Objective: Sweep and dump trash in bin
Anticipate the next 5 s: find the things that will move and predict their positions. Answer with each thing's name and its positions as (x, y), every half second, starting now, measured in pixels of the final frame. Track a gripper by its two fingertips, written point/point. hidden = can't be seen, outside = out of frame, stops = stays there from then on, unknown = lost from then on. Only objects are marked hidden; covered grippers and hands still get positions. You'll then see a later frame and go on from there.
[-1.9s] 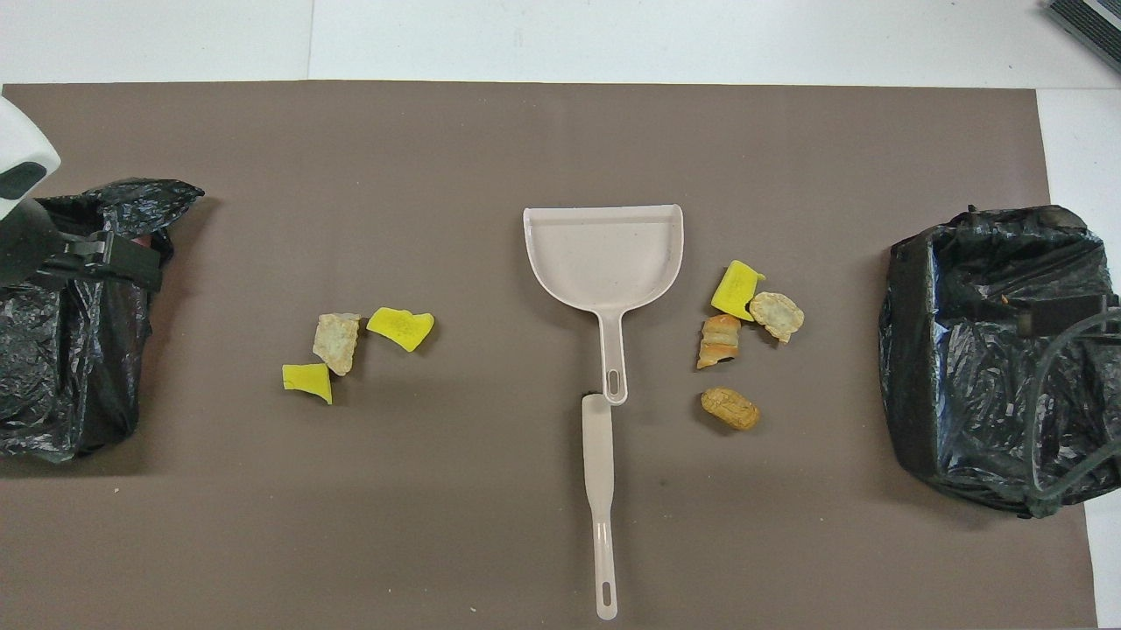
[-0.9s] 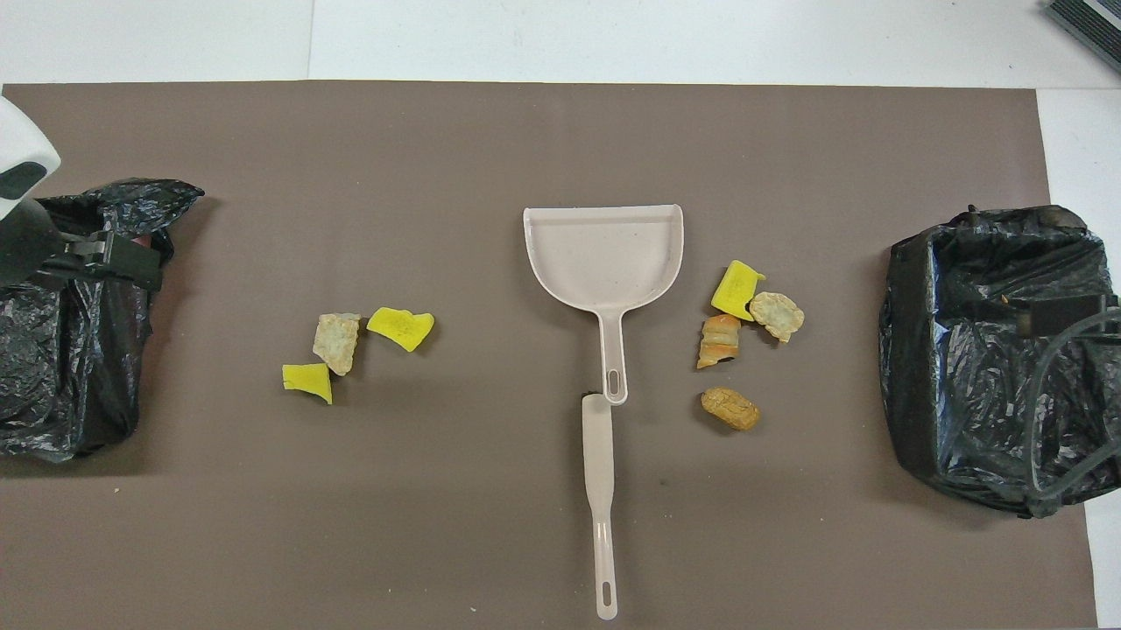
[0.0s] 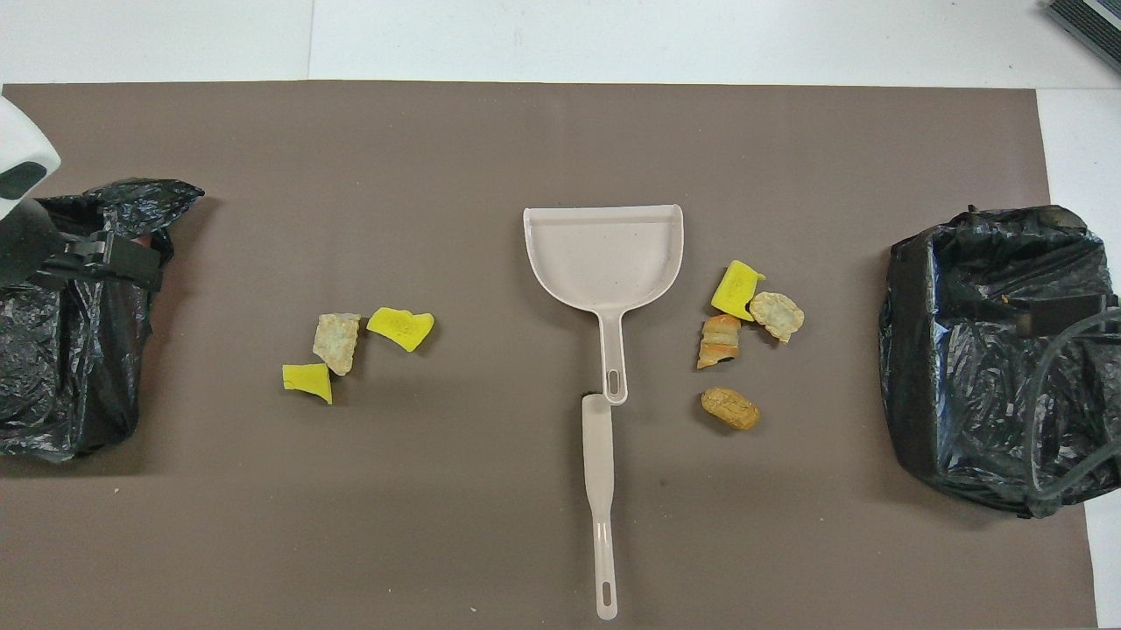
beige dustpan: (604, 273) (604, 273) (604, 273) (604, 273) (604, 273) (604, 273) (604, 273) (605, 269) (618, 250) (659, 224) (679, 240)
robot's left gripper: (152, 279)/(59, 279) (152, 279)/(59, 279) (152, 279)/(59, 278) (156, 280)/(63, 278) (210, 291)/(124, 285) (281, 326)/(205, 314) (375, 391)/(309, 371) (406, 419)/(340, 401) (467, 441)/(399, 424) (587, 507)/(519, 495) (642, 549)/(575, 539)
robot's right gripper: outside/(1032, 322) outside/(1032, 322) outside/(1032, 322) (1118, 342)/(1013, 336) (937, 309)/(849, 316) (718, 311)/(646, 316) (661, 343)/(597, 349) (644, 353)/(608, 356) (668, 324)/(647, 331) (771, 284)/(755, 299) (803, 278)/(794, 299)

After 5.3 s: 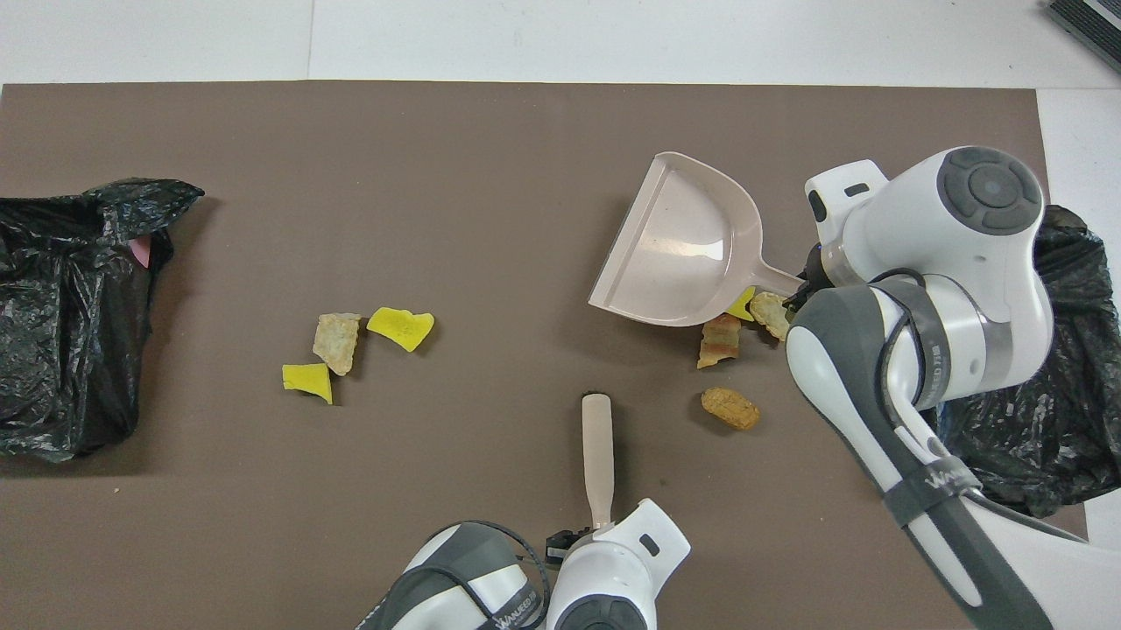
beige dustpan: (690, 248) (687, 250) (647, 279) (588, 336) (560, 348) (546, 350) (546, 350) (546, 350) (546, 352) (543, 361) (541, 367)
beige hand brush: (599, 499) (573, 487) (466, 411) (314, 361) (277, 371) (313, 381) (403, 392) (464, 405) (418, 403) (331, 450) (324, 455)
small yellow sponge piece: (308, 380) (308, 380) (308, 380) hidden (317, 392) (328, 406) hidden (347, 399) hidden hidden (352, 397)
long yellow sponge piece: (401, 327) (401, 327) (401, 327) (401, 327) (401, 327) (419, 329) (479, 337) (539, 345) (546, 348) (541, 357) (540, 362)
large bread chunk: (336, 341) (336, 341) (336, 341) hidden (336, 341) (360, 342) (435, 348) (500, 363) (506, 368) (504, 381) (503, 386)
robot's left gripper: (629, 539)/(590, 535) (589, 526)/(571, 526) (481, 443)/(462, 448) (342, 388)/(324, 398) (284, 414)/(267, 424) (330, 403)/(312, 408) (417, 430)/(399, 430) (490, 443)/(472, 440) (437, 434)/(417, 438) (359, 469)/(341, 482) (344, 490)/(327, 502)
robot's right gripper: (803, 278)/(794, 299) (803, 279)/(794, 300) (761, 291)/(756, 313) (699, 329)/(697, 352) (654, 352)/(651, 373) stops

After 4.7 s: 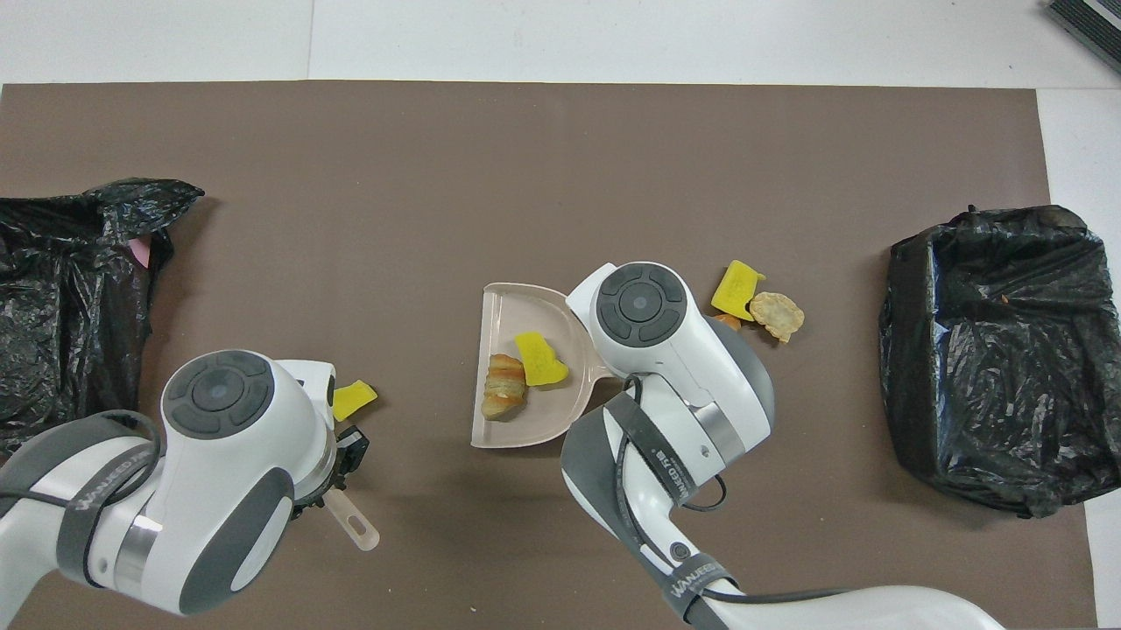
beige dustpan: (541, 366) (541, 367) (541, 367) (545, 366) (571, 342) (702, 289) (916, 276) (1086, 338) (1099, 369) (1109, 372) (1117, 375)
beige hand brush: (303, 462) (334, 452) (431, 434) (453, 416) (446, 398) (450, 429) (476, 505) (480, 534) stops
small yellow sponge piece: (347, 399) (355, 396) (455, 383) (501, 388) (547, 368) (669, 316) (871, 305) (1040, 361) (1005, 393) (983, 399) (977, 406)
long yellow sponge piece: (540, 360) (540, 362) (540, 362) (552, 345) (585, 311) (720, 259) (929, 248) (1096, 303) (1065, 330) (1048, 339) (1041, 360)
large bread chunk: (503, 385) (503, 387) (504, 387) (539, 391) (580, 372) (705, 325) (911, 317) (1082, 371) (1051, 397) (1018, 397) (1003, 396)
robot's left gripper: (337, 482)/(320, 496) (359, 479)/(342, 489) (445, 465)/(427, 467) (503, 458)/(485, 459) (457, 422)/(440, 425) (462, 445)/(445, 448) (491, 540)/(473, 542) (497, 573)/(478, 575) (502, 560)/(457, 568) (456, 464)/(386, 477) (373, 367)/(297, 375)
robot's right gripper: (647, 353)/(646, 375) (646, 354)/(645, 376) (647, 354)/(646, 376) (648, 354)/(647, 376) (663, 344)/(661, 366) (806, 295)/(802, 320) (1062, 299)/(1055, 325) outside outside outside outside

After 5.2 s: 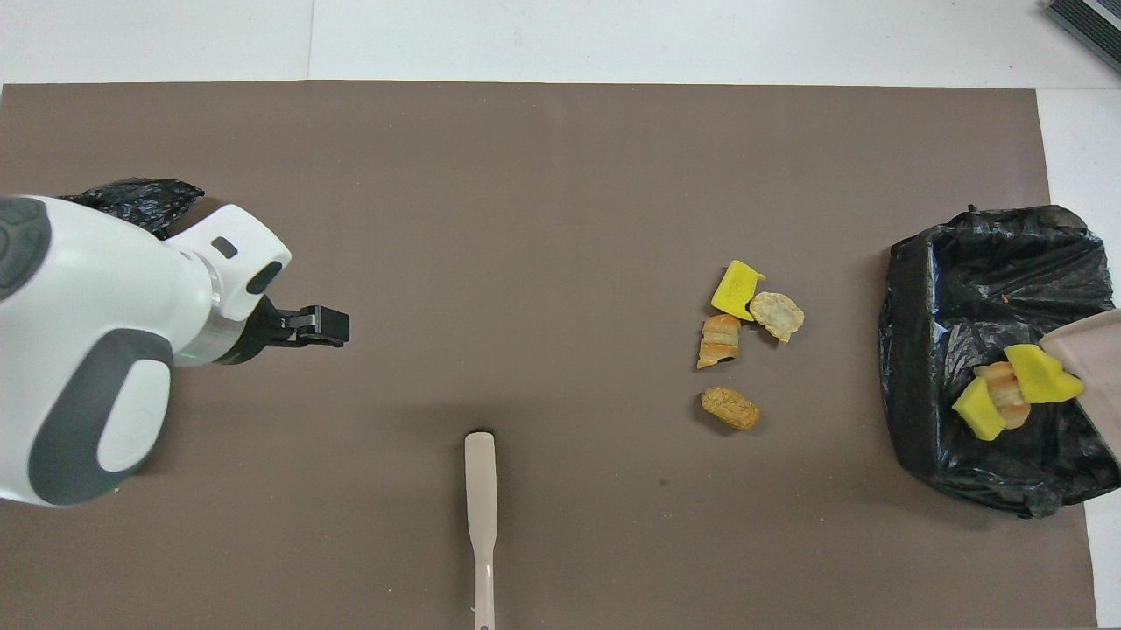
beige dustpan: (1119, 376) (1116, 412) (1039, 410) (868, 346) (676, 259) (591, 224) (511, 209) (482, 229) stops
long yellow sponge piece: (1042, 373) (1014, 375) (996, 374) (999, 372) (1003, 346) stops
robot's left gripper: (331, 333)/(253, 340) (218, 300)/(131, 301) (187, 305)/(97, 303) (187, 305)/(98, 303) (183, 305)/(94, 303) (187, 305)/(97, 303) (187, 305)/(98, 303) (189, 305)/(99, 303) (189, 305)/(99, 303) (216, 289)/(128, 283) (365, 256)/(284, 254)
robot's right gripper: outside outside outside (1038, 352)/(1032, 384) (774, 345)/(752, 362) (620, 323)/(594, 326) (521, 303)/(498, 302) (495, 318)/(474, 318) (518, 332)/(452, 334) (514, 500)/(441, 516) (523, 560)/(456, 575)

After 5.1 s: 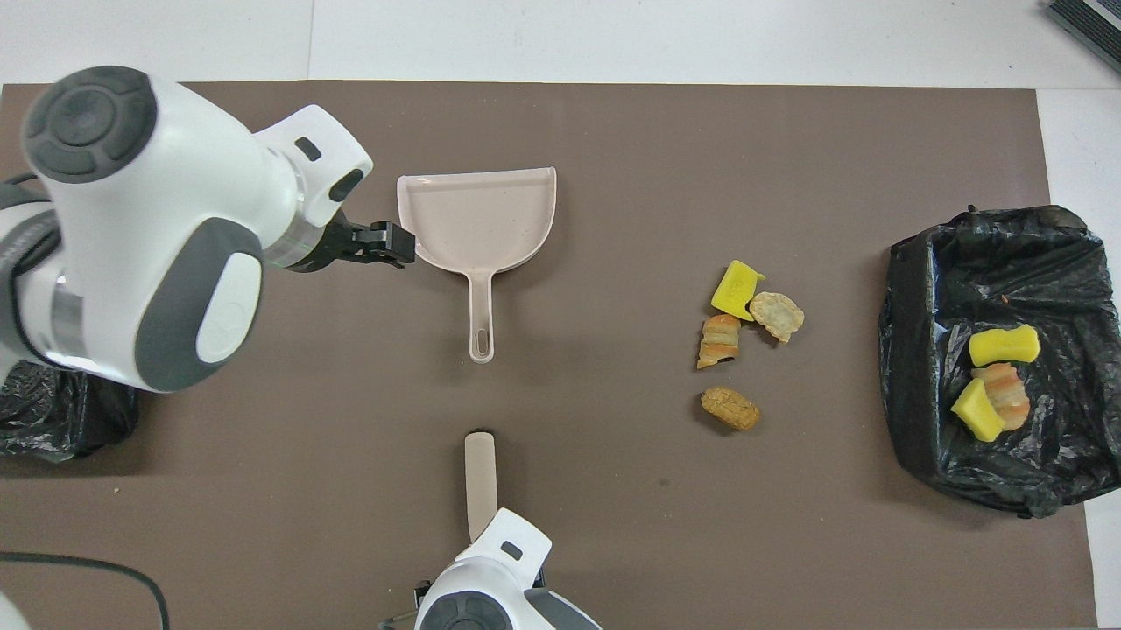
beige dustpan: (478, 236) (478, 236) (478, 236) (467, 227) (450, 228) (468, 263) (503, 318) (547, 394) (541, 387) (546, 393) (560, 412)
beige hand brush: (482, 537) (483, 539) (508, 525) (612, 475) (765, 393) (809, 368) (790, 368) (674, 395) (618, 402) (699, 424) (713, 463)
notched yellow sponge piece: (737, 289) (737, 289) (737, 289) (737, 289) (737, 289) (735, 287) (710, 281) (636, 266) stops
pale round bread piece: (776, 315) (776, 315) (776, 315) (776, 315) (776, 315) (769, 316) (733, 325) (621, 355) (549, 373) (554, 373) (567, 392)
striped bread crust piece: (718, 341) (718, 341) (718, 341) (718, 341) (718, 341) (718, 341) (698, 353) (617, 396) (554, 419) (556, 424) (566, 443)
brown nugget: (730, 408) (730, 408) (730, 408) (730, 408) (730, 408) (730, 408) (719, 409) (683, 413) hidden (655, 427) (645, 427)
robot's left gripper: (402, 256)/(324, 256) (490, 268)/(423, 269) (505, 303)/(454, 305) (481, 296)/(460, 297) (436, 298)/(413, 294) (416, 318)/(395, 307) (418, 374)/(406, 355) (462, 436)/(455, 414) (465, 427)/(458, 406) (457, 421)/(452, 399) (476, 442)/(472, 420)
robot's right gripper: (521, 562)/(457, 576) (507, 584)/(486, 589) (516, 571)/(497, 574) (625, 531)/(605, 534) (783, 429)/(762, 431) (899, 372)/(879, 377) (807, 398)/(790, 404) (704, 428)/(688, 433) (628, 446)/(611, 450) (751, 465)/(730, 469) (751, 511)/(732, 512)

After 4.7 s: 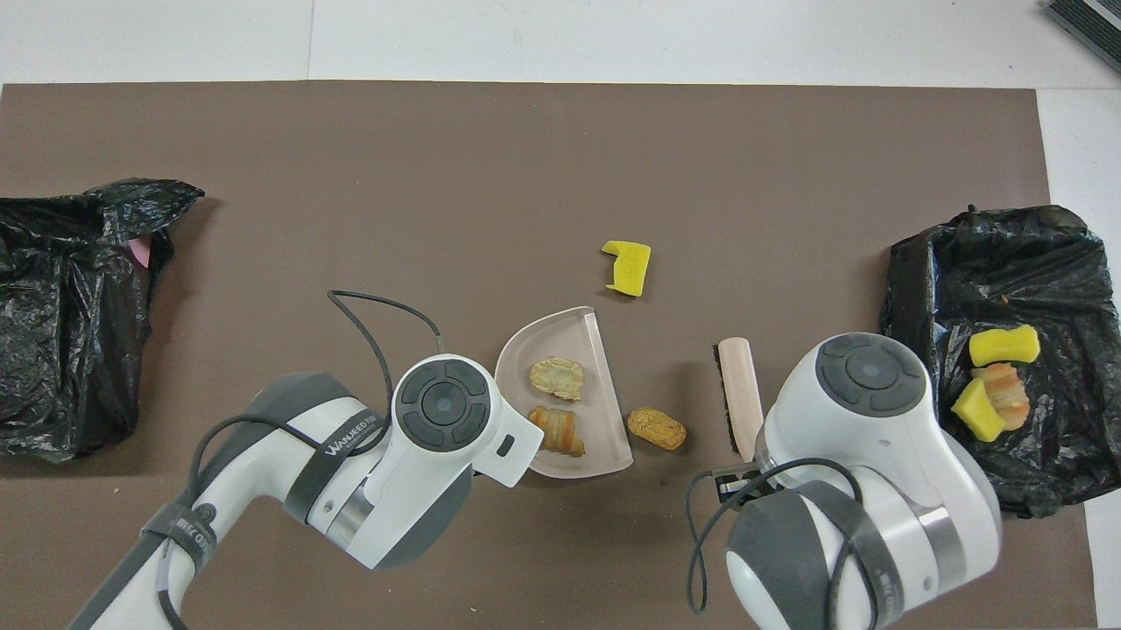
beige dustpan: (550, 399) (567, 422) (564, 420) (531, 370) (521, 343) (528, 343) (532, 350) (535, 355) (531, 351) (503, 331) (452, 297)
beige hand brush: (750, 448) (682, 472) (633, 436) (713, 314) (697, 290) (640, 326) (632, 347) (666, 373) (670, 429) (648, 461) (584, 504)
notched yellow sponge piece: (627, 266) (627, 266) (627, 266) (627, 266) (618, 277) (582, 311) (576, 328) (597, 331) (594, 330) (564, 311) (508, 275)
pale round bread piece: (557, 378) (573, 402) (550, 387) (510, 342) (498, 318) (506, 322) (510, 339) (514, 342) (510, 337) (481, 317) (429, 284)
striped bread crust piece: (557, 430) (572, 453) (566, 457) (534, 408) (524, 382) (536, 387) (544, 399) (546, 403) (538, 399) (507, 381) (456, 350)
brown nugget: (655, 427) (634, 426) (588, 417) (549, 363) (538, 335) (546, 339) (553, 354) (560, 358) (555, 355) (525, 337) (470, 304)
robot's left gripper: (465, 429)/(460, 408) (483, 453)/(479, 431) (480, 452)/(476, 430) (446, 415)/(439, 394) (435, 377)/(428, 357) (446, 388)/(438, 368) (453, 402)/(444, 382) (457, 401)/(449, 381) (455, 400)/(449, 380) (414, 369)/(408, 349) (348, 332)/(343, 311)
robot's right gripper: (777, 496)/(757, 499) (701, 519)/(683, 520) (646, 488)/(627, 490) (747, 357)/(730, 366) (756, 280)/(743, 294) (672, 346)/(658, 356) (638, 382)/(621, 388) (708, 416)/(687, 419) (704, 493)/(682, 497) (686, 519)/(665, 521) (599, 568)/(579, 569)

